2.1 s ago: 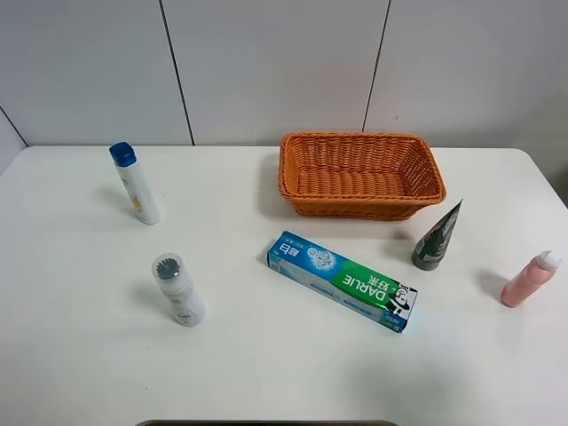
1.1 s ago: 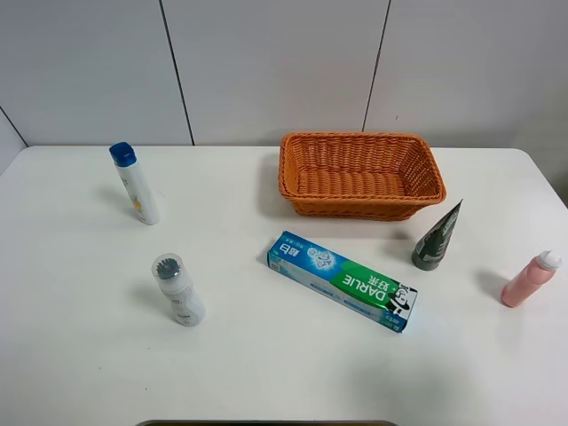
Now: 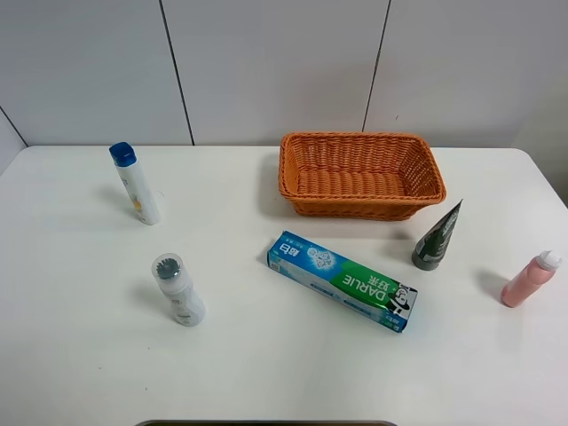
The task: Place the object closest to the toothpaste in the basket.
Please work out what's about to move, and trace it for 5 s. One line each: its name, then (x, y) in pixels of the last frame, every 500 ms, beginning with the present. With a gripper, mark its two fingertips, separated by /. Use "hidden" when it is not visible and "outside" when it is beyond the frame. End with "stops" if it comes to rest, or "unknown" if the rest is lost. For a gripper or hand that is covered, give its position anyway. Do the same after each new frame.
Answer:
dark green cosmetic tube: (436, 240) (436, 240) (436, 240) (436, 240) (436, 240) (436, 240) (436, 240) (436, 240) (438, 242) (438, 242) (443, 215)
black robot gripper: outside (496, 145)/(566, 188) (473, 155)/(548, 198) (435, 182)/(501, 220) (417, 200)/(479, 236) (415, 211)/(475, 246) (412, 224)/(469, 255) (413, 236)/(461, 260) (426, 243)/(447, 254) (427, 244)/(446, 254) (430, 215)/(449, 226)

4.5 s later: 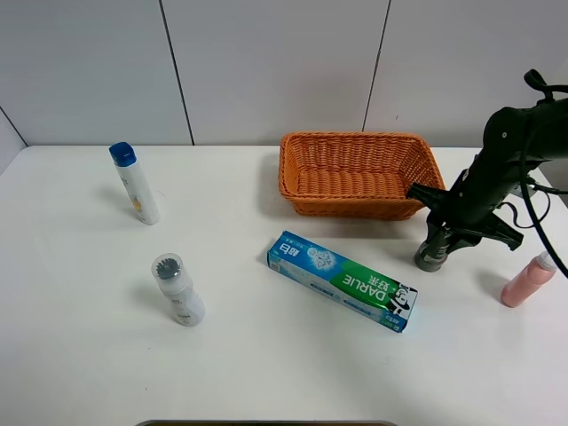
dark green cosmetic tube: (438, 242) (443, 214) (447, 185) (452, 156) (435, 125) (409, 115) (380, 141) (370, 162) (370, 169) (369, 174) (371, 176)
black robot gripper: (427, 244)/(446, 254) (430, 213)/(450, 225) (433, 183)/(453, 195) (436, 152)/(456, 166) (420, 120)/(441, 133) (396, 111)/(415, 121) (369, 139)/(386, 148) (360, 163)/(376, 170) (358, 169)/(374, 176) (355, 172)/(378, 179) (346, 173)/(393, 172)

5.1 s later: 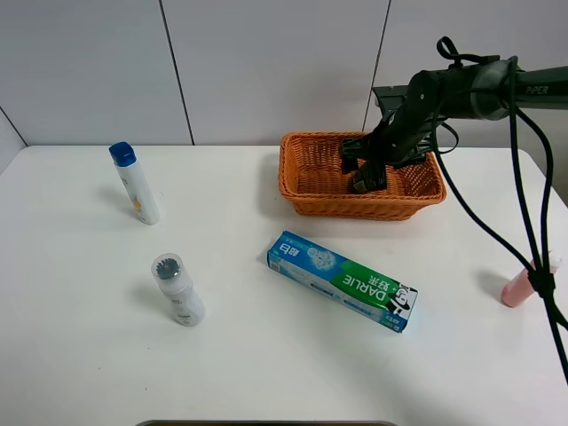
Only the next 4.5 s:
black robot gripper: (344, 173)/(397, 170) (348, 146)/(406, 141) (369, 88)/(434, 84) (435, 21)/(523, 19) (505, 32)/(566, 32) outside outside outside outside outside

